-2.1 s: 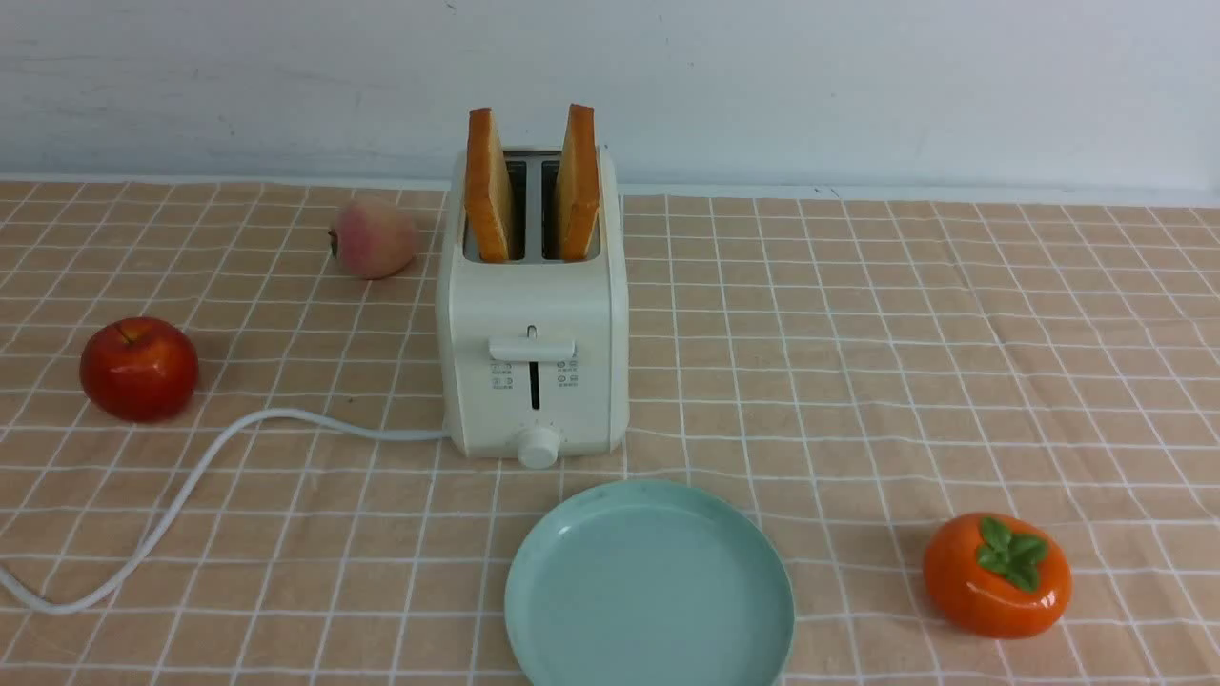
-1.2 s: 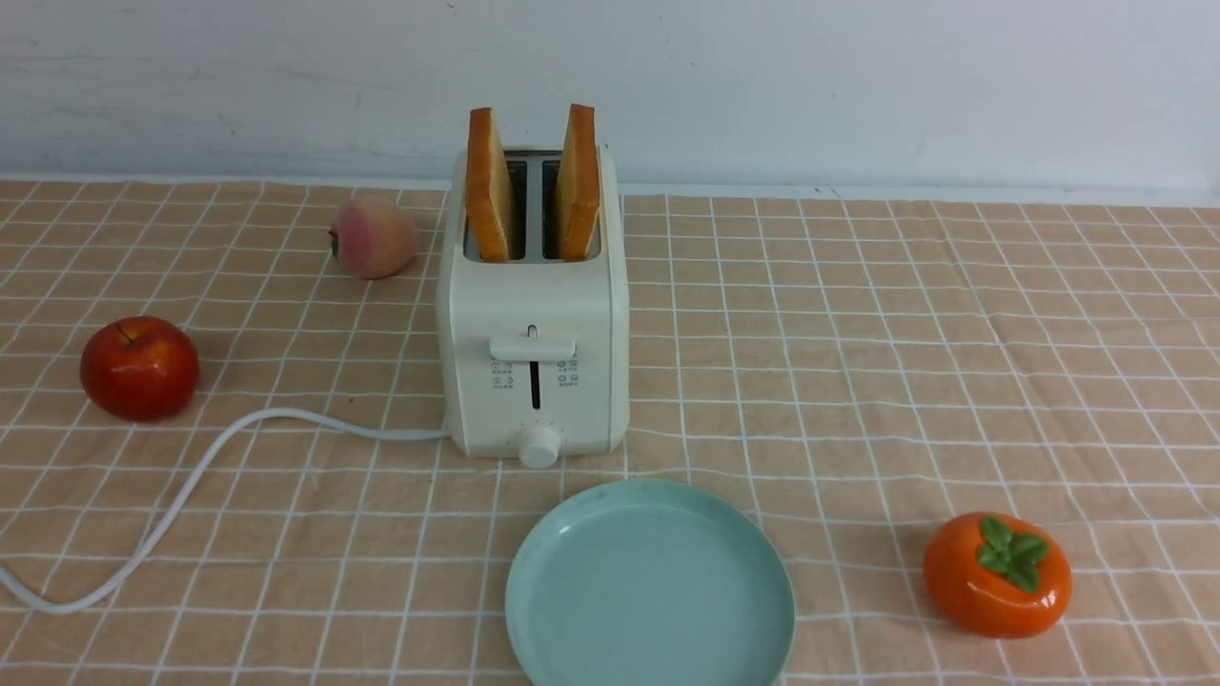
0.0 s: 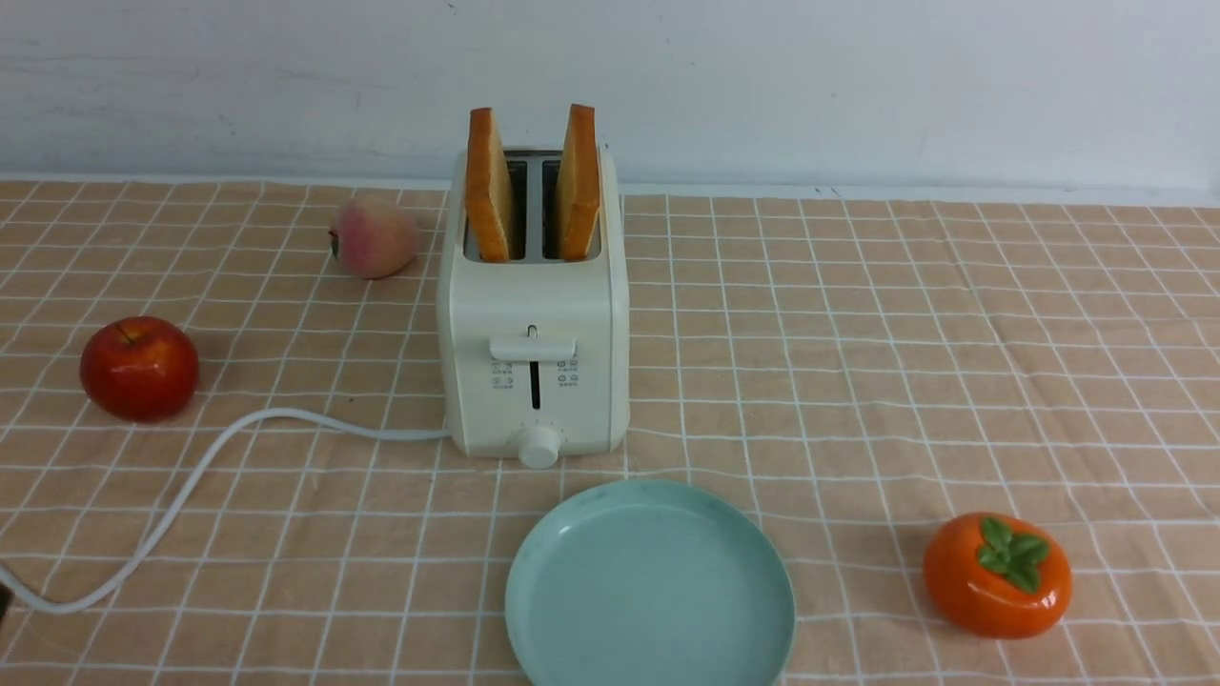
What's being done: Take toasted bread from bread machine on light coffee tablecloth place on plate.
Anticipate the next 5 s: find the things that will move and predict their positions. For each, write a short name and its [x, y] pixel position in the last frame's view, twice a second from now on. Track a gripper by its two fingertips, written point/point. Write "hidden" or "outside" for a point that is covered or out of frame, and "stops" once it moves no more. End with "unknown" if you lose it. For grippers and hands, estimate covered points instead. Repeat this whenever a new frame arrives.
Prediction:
toasted bread slice: [578, 206] [578, 206] [578, 206] [578, 206] [578, 206] [578, 206] [576, 195] [602, 123] [717, 105] [667, 520] [637, 568]
robot's left gripper: outside outside outside [8, 374]/[68, 356] [98, 532]/[156, 512] [103, 530]/[160, 510] [103, 531]/[160, 511] [103, 531]/[160, 511] [110, 516]/[166, 496] [120, 489]/[174, 469] [120, 489]/[174, 469]
robot's right gripper: outside outside outside [1037, 357]/[1083, 368] [710, 239]/[747, 243] [560, 190]/[621, 191] [549, 222]/[581, 221] [578, 94]/[599, 93] [792, 44]/[819, 44] [658, 523]/[679, 523] [632, 574]/[691, 575]

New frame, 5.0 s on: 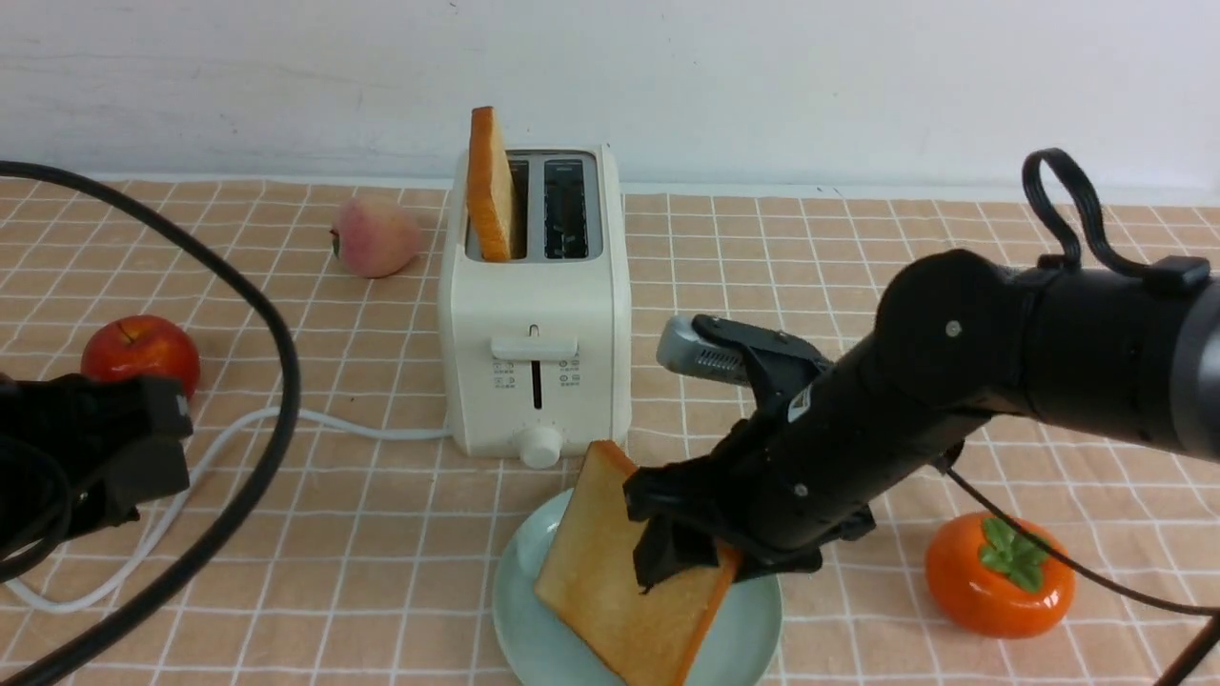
toasted bread slice: [637, 568] [658, 583] stops
toasted bread slice: [490, 206] [490, 206] [490, 206] [478, 148] [460, 14] [574, 140] [631, 433] [622, 513] [601, 536] [597, 551] [597, 551]
robot's left gripper: [120, 489]/[174, 469] [171, 308]/[223, 287] [390, 173]/[455, 149] [475, 201]/[519, 191] outside [549, 260]/[562, 261] [624, 470]/[640, 465] [589, 461]/[672, 438] [341, 331]/[445, 334] [38, 451]/[38, 451] [73, 634]/[73, 634]
robot's right gripper: [632, 574]/[691, 575] [812, 389]/[901, 338] [889, 362]/[964, 332] [942, 381]/[1019, 346] [960, 380]/[1037, 343] [962, 382]/[1041, 345] [962, 382]/[1041, 346] [971, 391]/[1050, 355] [953, 319]/[1035, 288] outside outside

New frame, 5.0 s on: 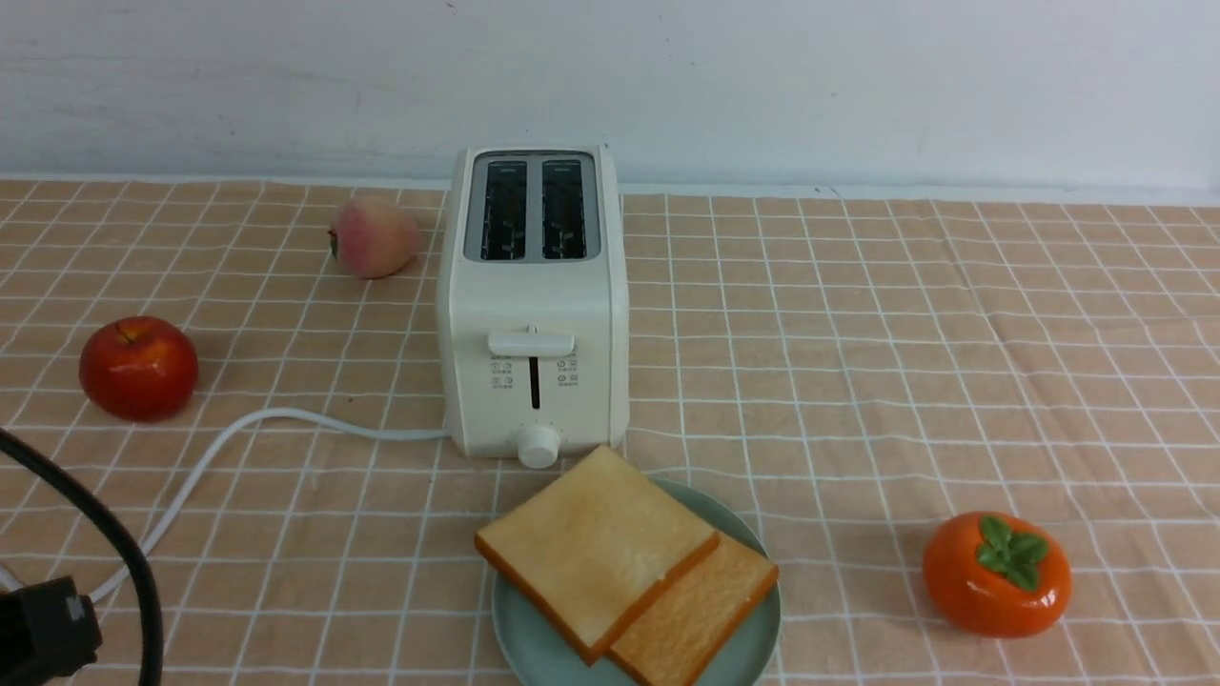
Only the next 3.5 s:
robot's left gripper: [73, 634]/[73, 634] [76, 630]/[76, 630] [41, 635]/[41, 635] outside outside outside stops

